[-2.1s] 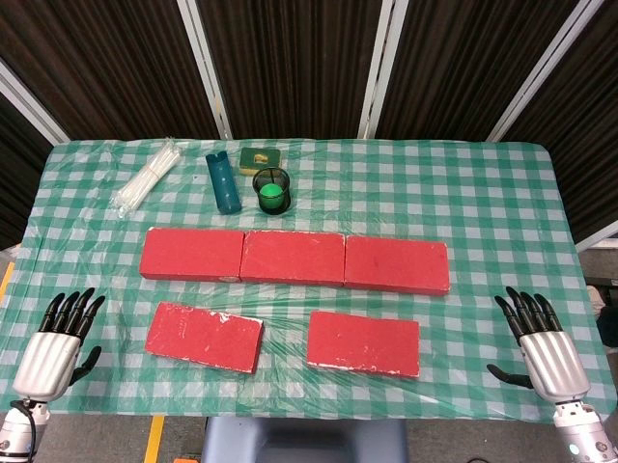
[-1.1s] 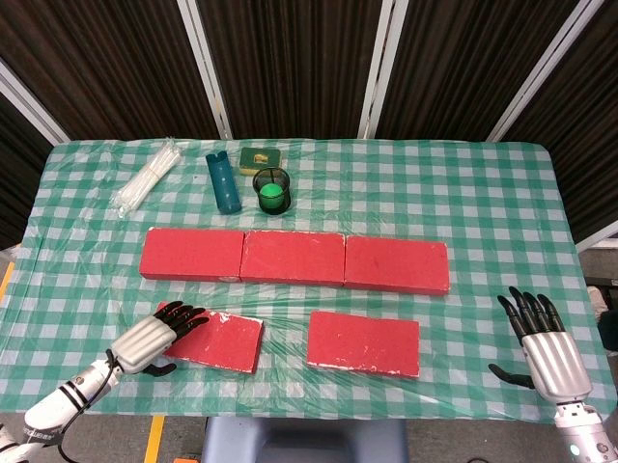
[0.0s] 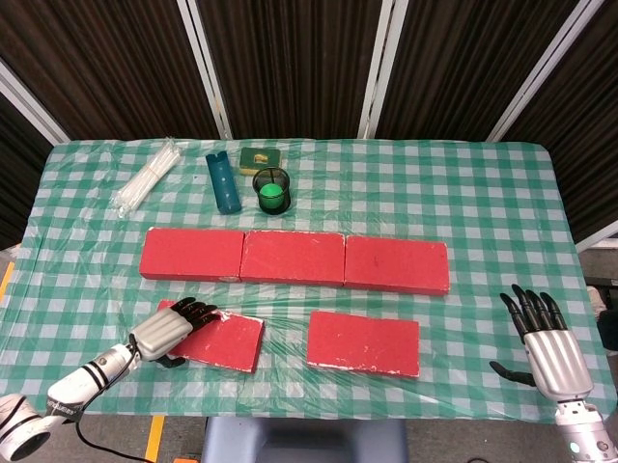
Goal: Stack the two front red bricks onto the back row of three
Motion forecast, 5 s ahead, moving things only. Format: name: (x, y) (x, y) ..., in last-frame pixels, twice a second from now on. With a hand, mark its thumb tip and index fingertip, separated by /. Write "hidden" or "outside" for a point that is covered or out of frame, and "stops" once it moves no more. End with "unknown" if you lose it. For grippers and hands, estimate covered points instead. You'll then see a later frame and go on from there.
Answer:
red brick: (206, 336) (208, 332) (210, 330) (208, 329) (204, 327) (197, 306) (203, 265) (232, 247) (242, 247) stops
left robot hand: (184, 360)/(220, 316) (186, 355)/(224, 311) (189, 353)/(227, 308) (188, 353)/(225, 307) (185, 351)/(220, 304) (180, 333)/(209, 280) (190, 295)/(213, 239) (219, 275)/(244, 223) (231, 273)/(255, 222) (230, 276)/(254, 226) (229, 276)/(252, 227)
right robot hand: (490, 362)/(500, 293) (490, 362)/(500, 293) (491, 362)/(501, 293) (490, 362)/(500, 294) (489, 363)/(499, 294) (487, 362)/(497, 294) (487, 360)/(497, 292) (493, 354)/(505, 286) stops

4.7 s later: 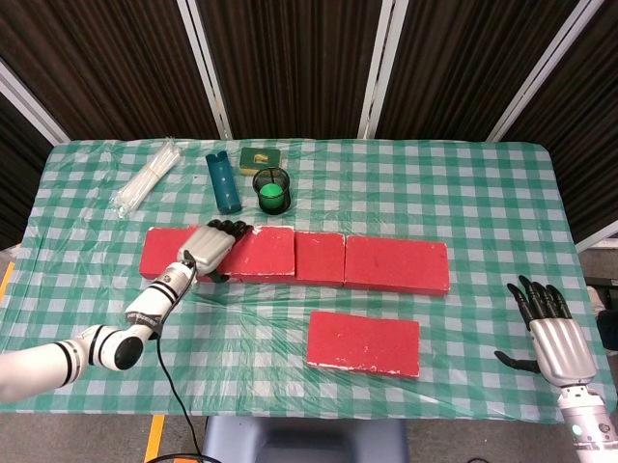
left robot hand: (229, 277)/(253, 228) (228, 276)/(252, 226) (228, 275)/(251, 225) (229, 275)/(253, 226) (230, 274)/(253, 225) (229, 275)/(253, 227) (214, 277)/(240, 225) (128, 337)/(138, 283) (113, 340)/(118, 287) (112, 339)/(116, 284) (110, 337)/(114, 282)
right robot hand: (494, 352)/(508, 284) (495, 352)/(508, 284) (496, 352)/(509, 283) (497, 351)/(512, 283) (499, 350)/(515, 281) (501, 349)/(518, 281) (491, 354)/(504, 285) (431, 370)/(428, 302) (374, 378)/(367, 313) (365, 372)/(358, 310) (362, 364)/(357, 301)

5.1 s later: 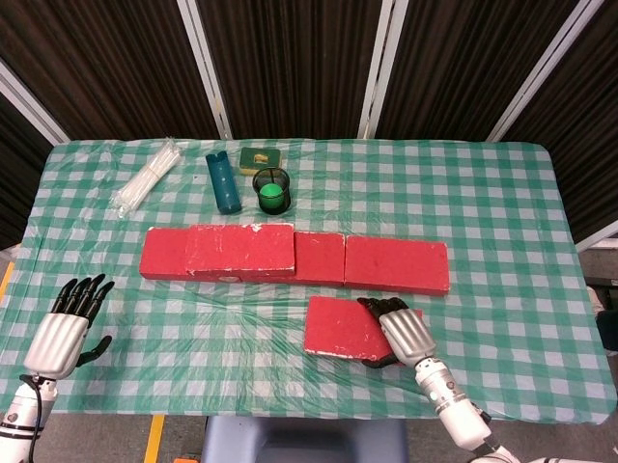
red brick: (363, 331) (357, 264) (365, 229) (355, 244) (355, 249) (351, 252) stops
left robot hand: (109, 337)/(113, 282) (101, 328)/(105, 275) (95, 318)/(95, 267) (83, 314)/(81, 263) (88, 318)/(88, 266) stops
right robot hand: (362, 362)/(357, 299) (361, 296)/(348, 231) (364, 256)/(354, 199) (355, 268)/(345, 214) (355, 274)/(346, 219) (351, 277)/(341, 222) (348, 278)/(340, 223) (347, 278)/(340, 223) (346, 280)/(338, 226) (346, 281)/(339, 226) (351, 280)/(342, 221)

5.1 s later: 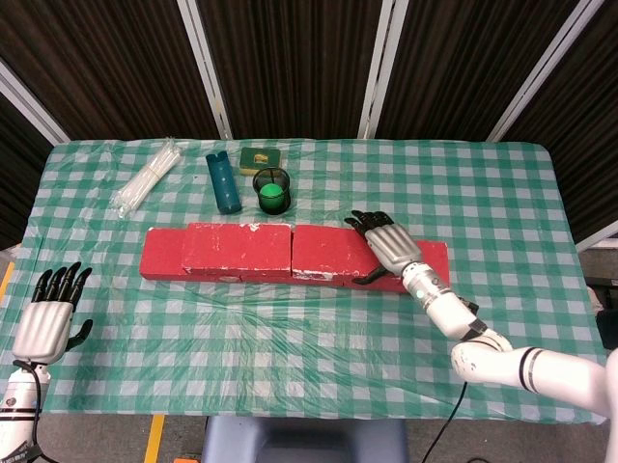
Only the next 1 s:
right robot hand: (352, 280)/(345, 219) (412, 286)/(414, 248) (401, 292)/(403, 258)

